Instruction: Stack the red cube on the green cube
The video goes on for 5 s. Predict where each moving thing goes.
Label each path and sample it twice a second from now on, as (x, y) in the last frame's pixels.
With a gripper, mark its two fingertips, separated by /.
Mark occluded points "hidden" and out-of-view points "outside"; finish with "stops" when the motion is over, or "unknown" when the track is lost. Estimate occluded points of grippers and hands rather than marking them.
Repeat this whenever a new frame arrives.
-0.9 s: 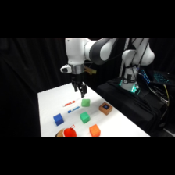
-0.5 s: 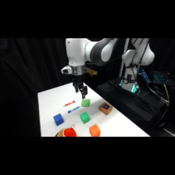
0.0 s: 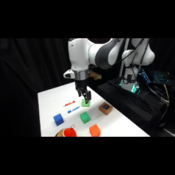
gripper: (80, 96)/(87, 103) (84, 105)/(92, 114) (88, 114)/(96, 125) (92, 122)/(101, 134) (92, 126)/(100, 139) (90, 124)/(97, 138) (91, 124)/(97, 137) (91, 123)/(97, 136) (92, 125)/(98, 138) (94, 129)/(98, 137) (94, 129)/(97, 136)

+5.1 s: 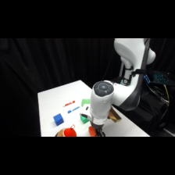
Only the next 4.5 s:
red cube: (94, 130) (94, 126) (89, 119) (84, 113) (82, 110) (84, 111) (85, 112) (85, 113) stops
gripper: (93, 129)/(97, 136) (93, 123)/(96, 130) (86, 116)/(89, 123) (82, 110)/(84, 115) (82, 108)/(84, 113) (84, 109)/(87, 114) (85, 110)/(88, 115) (85, 111)/(88, 117) (83, 109)/(87, 118) (83, 106)/(87, 115)

